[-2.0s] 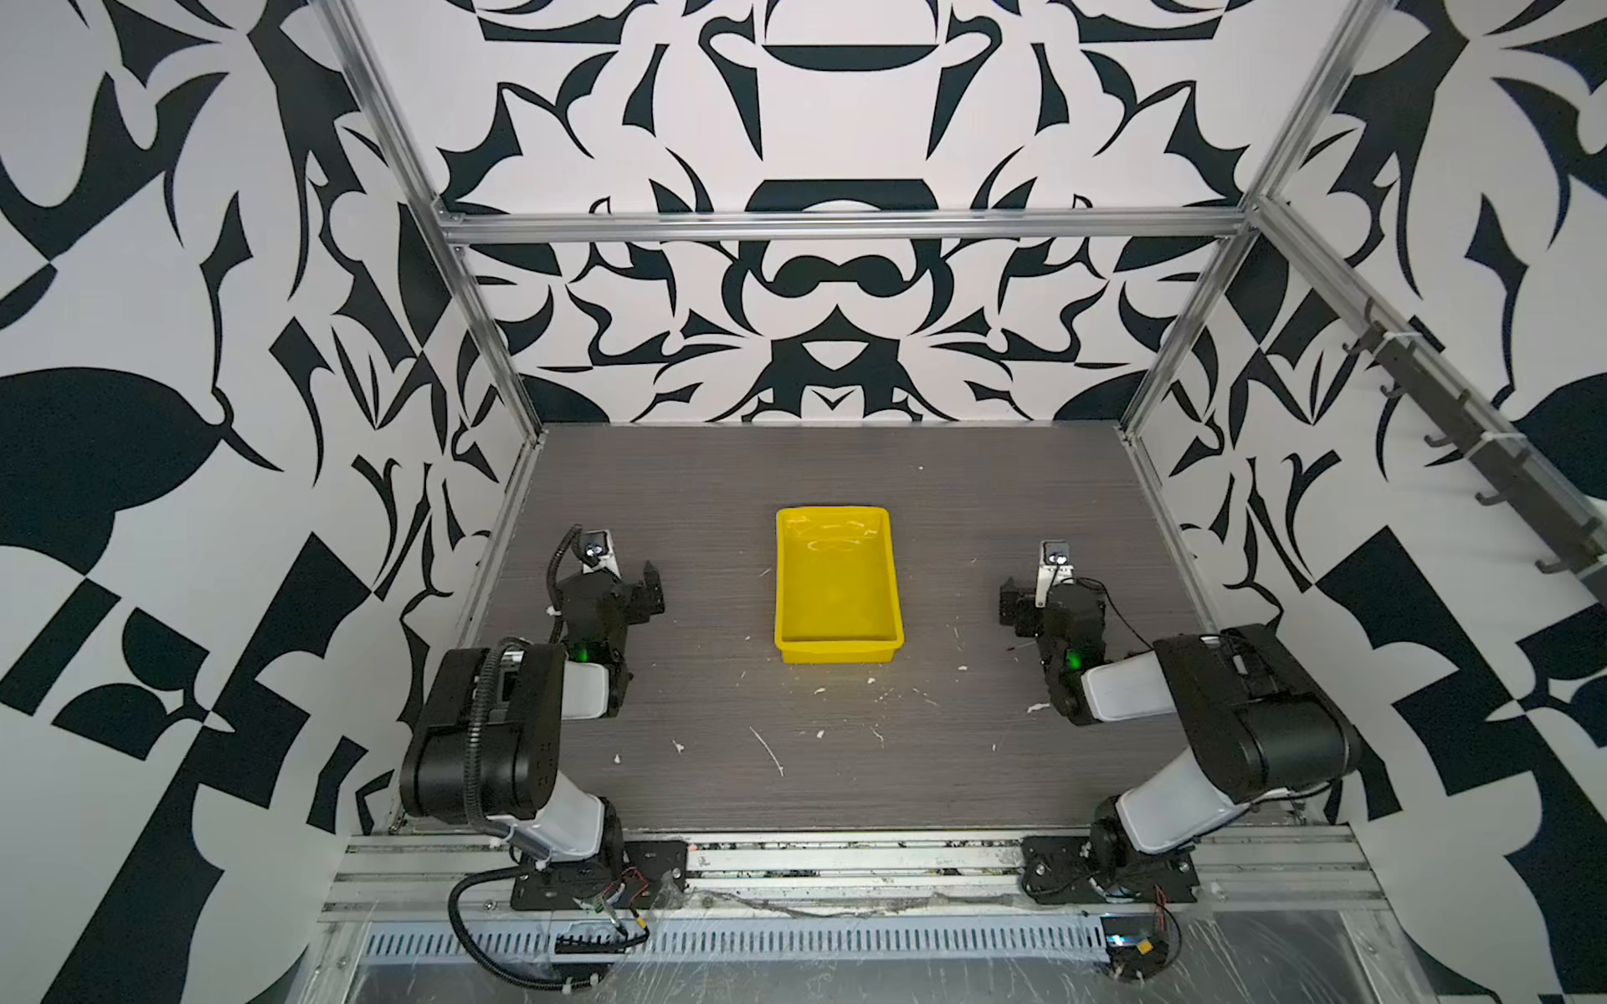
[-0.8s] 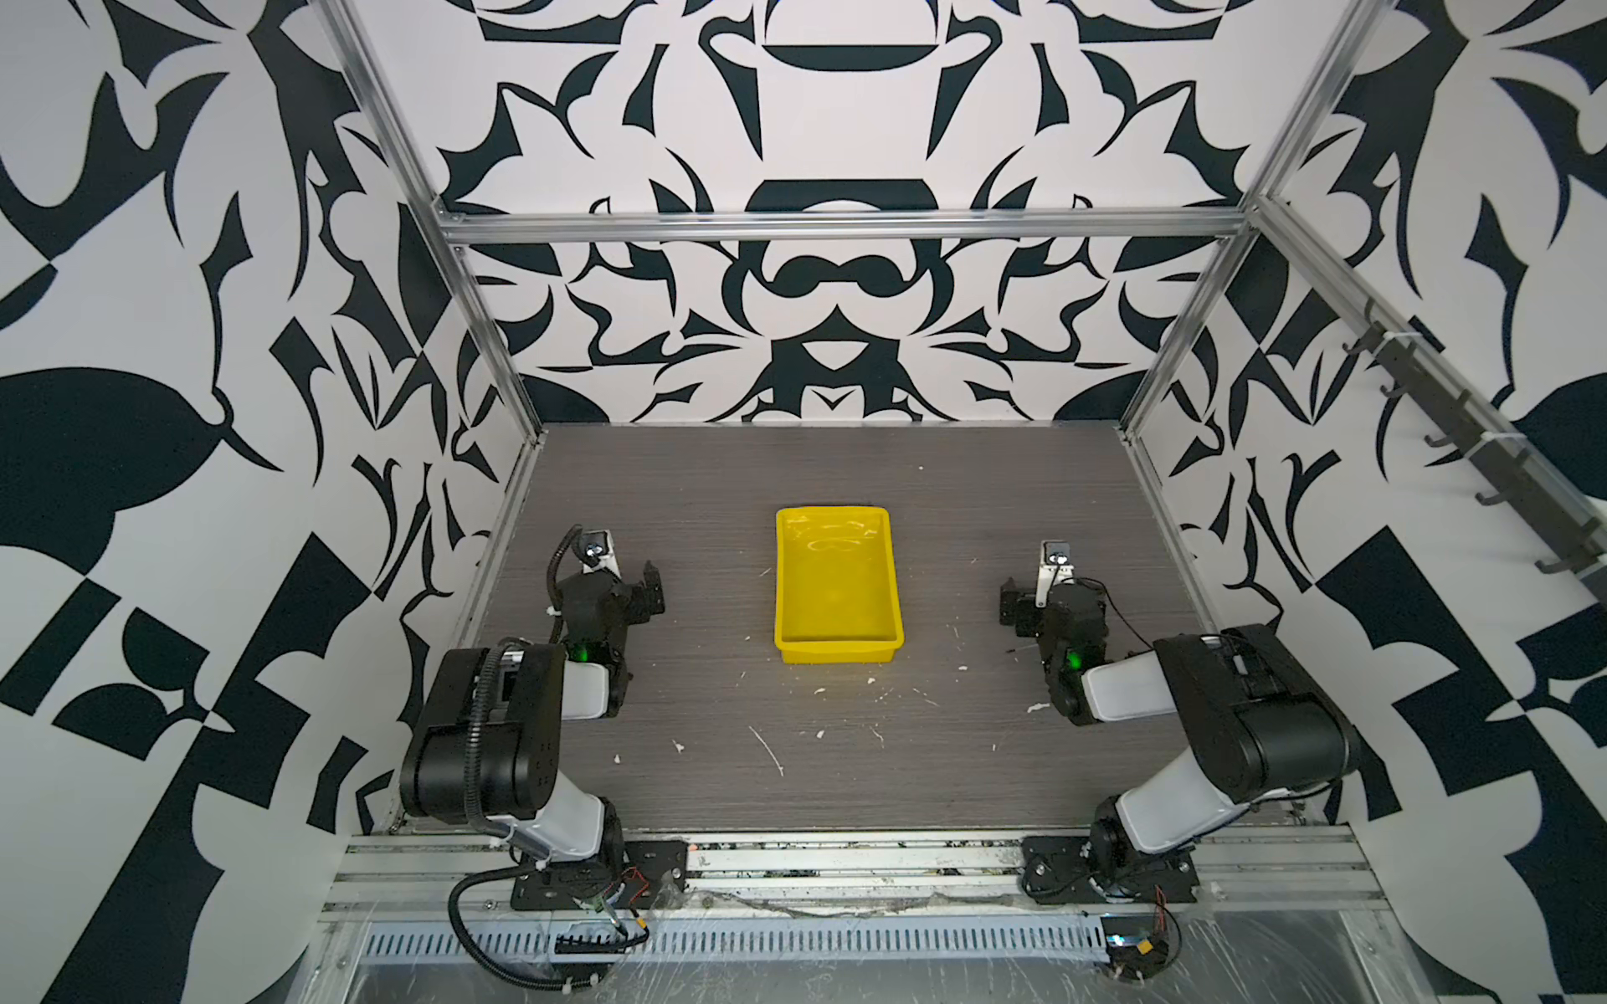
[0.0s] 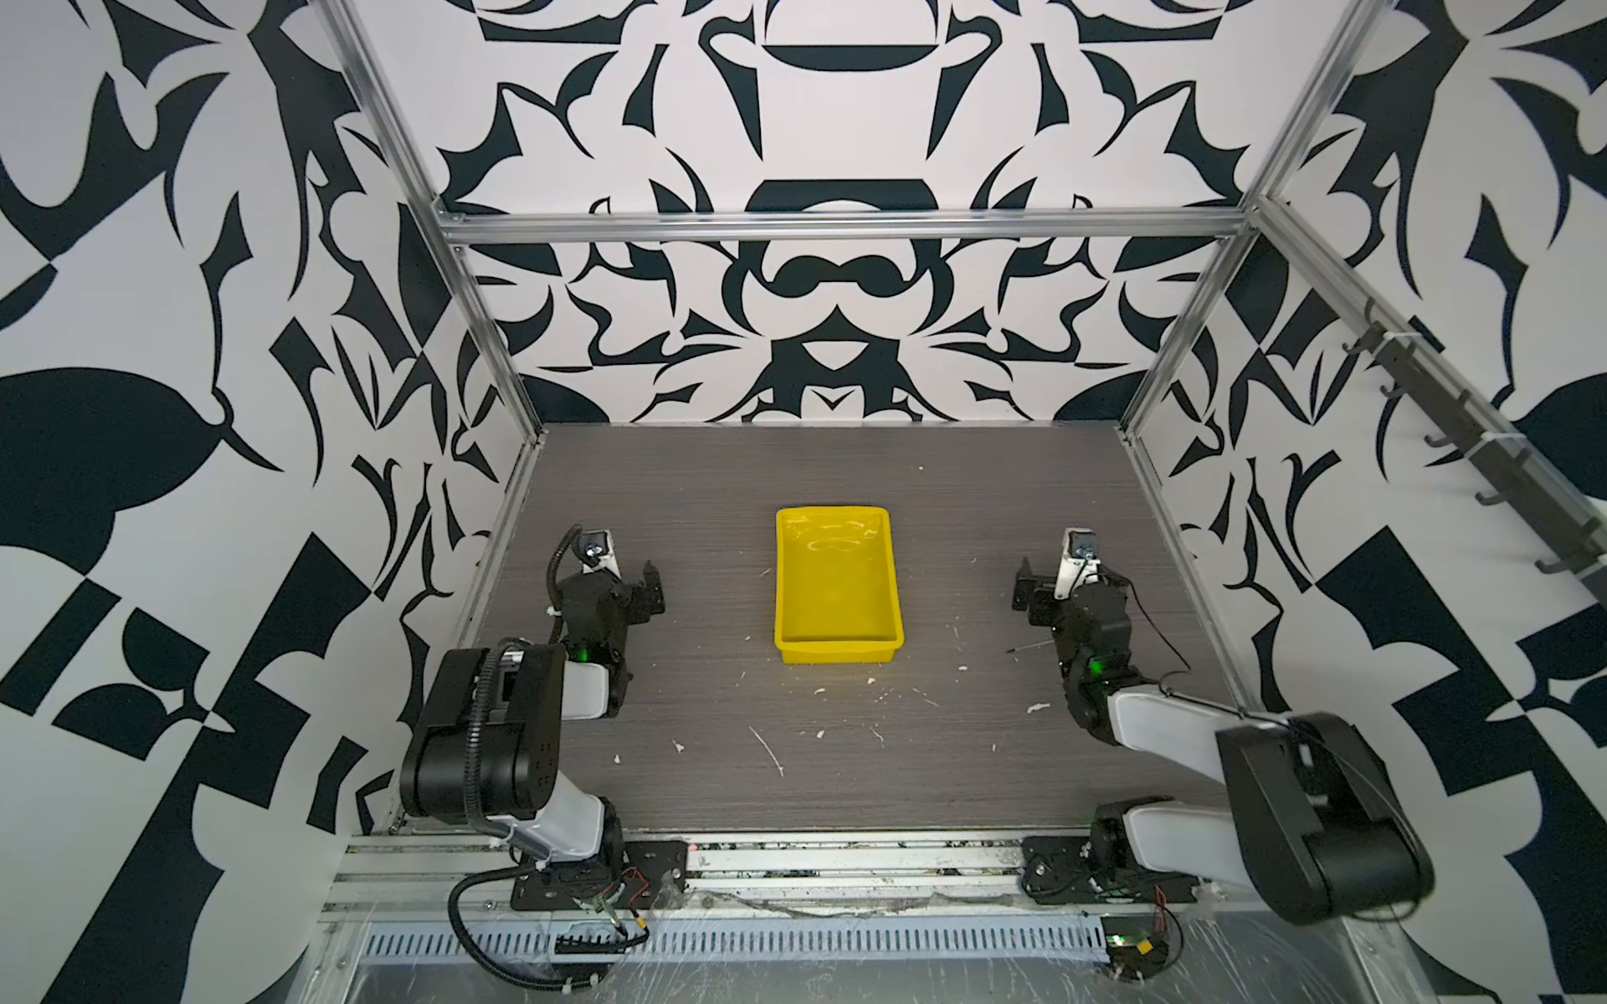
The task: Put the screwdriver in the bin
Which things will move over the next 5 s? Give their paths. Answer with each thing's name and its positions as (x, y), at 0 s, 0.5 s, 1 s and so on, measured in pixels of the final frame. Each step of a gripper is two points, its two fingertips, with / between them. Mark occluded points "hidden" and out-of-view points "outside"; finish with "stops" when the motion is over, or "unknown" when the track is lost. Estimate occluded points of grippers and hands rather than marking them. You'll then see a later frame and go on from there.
orange-handled screwdriver: (1052, 645) (1052, 645) (1052, 645) (1052, 645) (1052, 645) (1052, 645) (1052, 645) (1055, 640) (1053, 637) (1018, 615) (938, 567)
robot's left gripper: (583, 573)/(647, 564) (569, 511)/(639, 496) (590, 660)/(644, 619) (588, 674)/(639, 627) (579, 673)/(628, 623) (573, 673)/(621, 621) (590, 687)/(634, 635) (600, 674)/(643, 625) (644, 662)/(690, 628) stops
robot's right gripper: (1027, 561)/(1095, 565) (1047, 564)/(1115, 582) (1074, 635)/(1137, 673) (1072, 644)/(1110, 670) (1058, 623)/(1096, 652) (1053, 619)/(1078, 639) (1056, 620)/(1074, 635) (1059, 617)/(1069, 625) (1054, 622)/(1060, 627) (1034, 602)/(1041, 605) (906, 541)/(913, 542)

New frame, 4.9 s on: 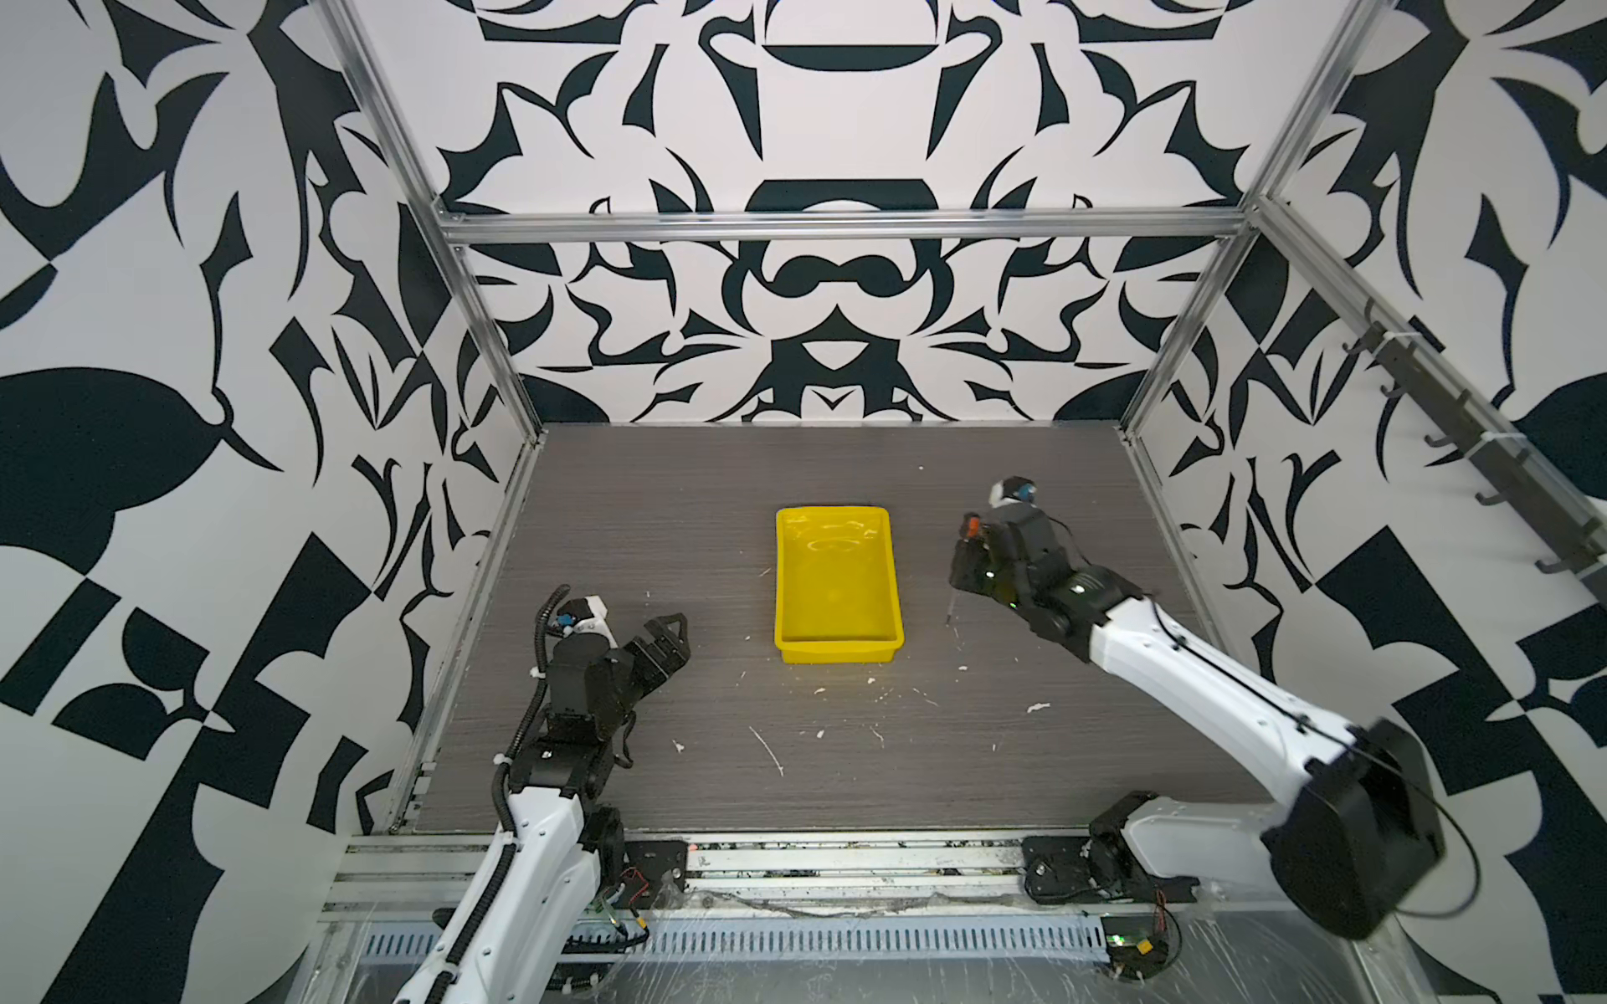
orange-handled screwdriver: (964, 567) (867, 567) (839, 582) stops
robot's left gripper: (638, 652)/(683, 618) (635, 659)/(680, 624) (634, 657)/(679, 621) (634, 659)/(679, 623) (636, 665)/(681, 628) (638, 667)/(684, 630) (638, 667)/(683, 629) (639, 668)/(683, 630) (642, 671)/(686, 633) (621, 645)/(671, 607) (569, 599)/(636, 578)
robot's right gripper: (960, 552)/(967, 554) (844, 547)/(850, 548) (832, 568)/(838, 569) (828, 573)/(847, 576) (890, 541)/(914, 543) (994, 566)/(1053, 564) (1002, 588)/(1056, 581) (1013, 573)/(1070, 571) (1042, 574)/(1104, 582) (1024, 577)/(1089, 582) (1020, 577)/(1084, 581)

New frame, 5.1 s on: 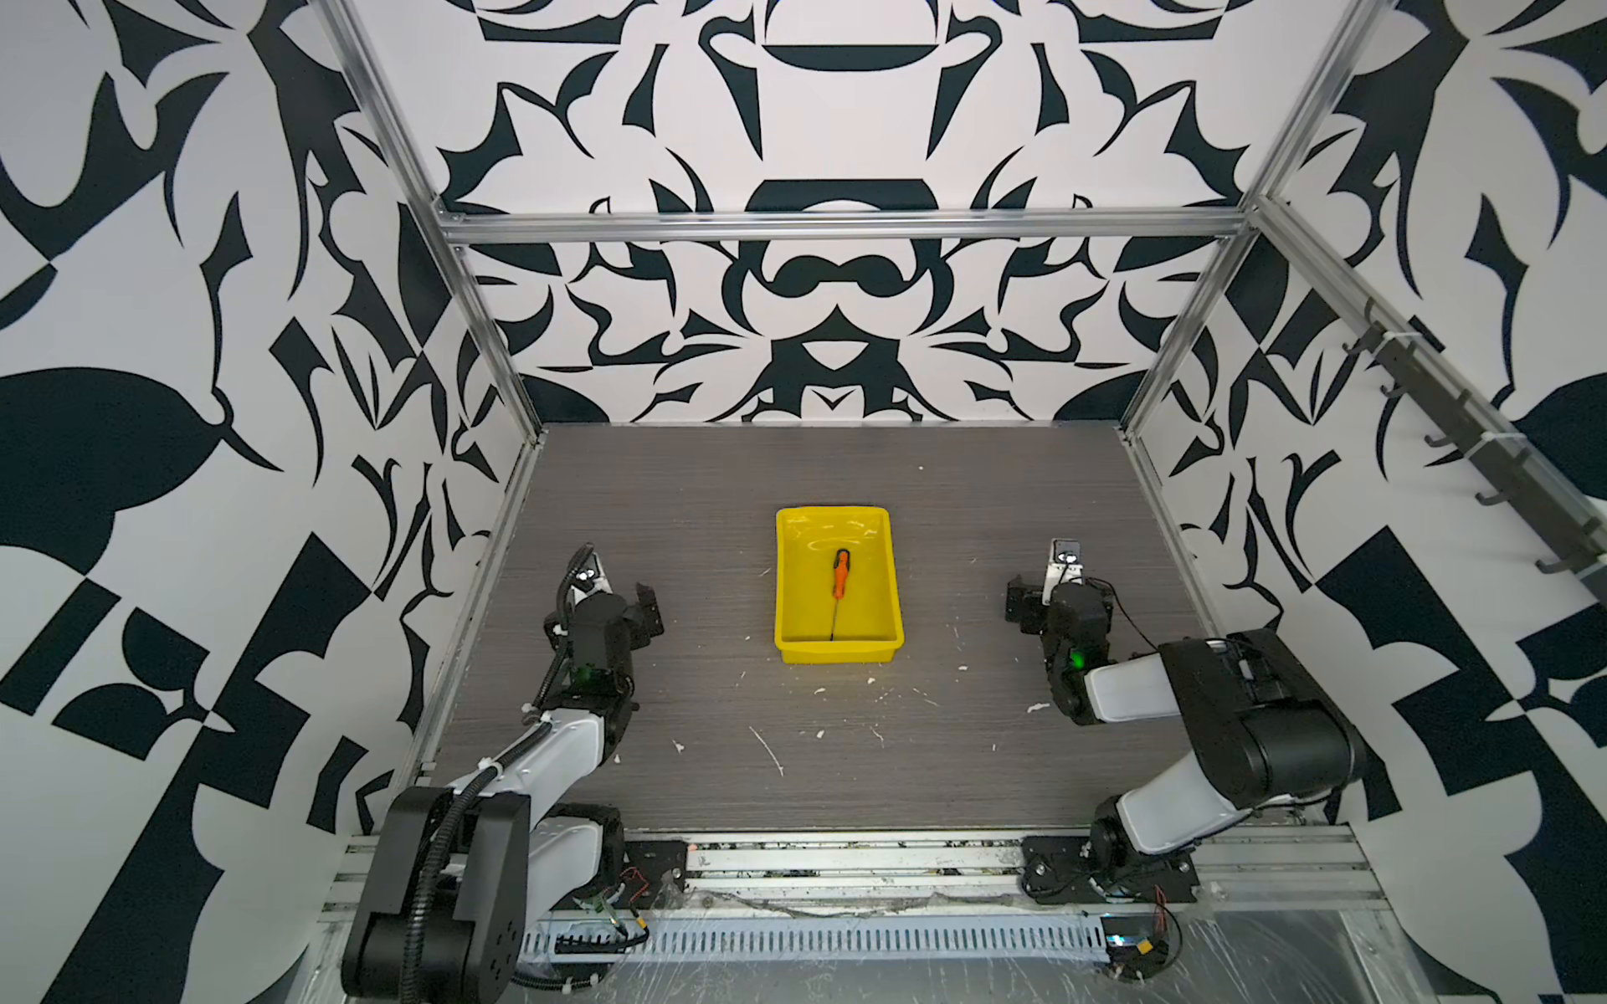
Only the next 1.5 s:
robot's left gripper: (570, 605)/(637, 586) (571, 587)/(639, 571) (580, 593)/(645, 581) (572, 572)/(637, 559)

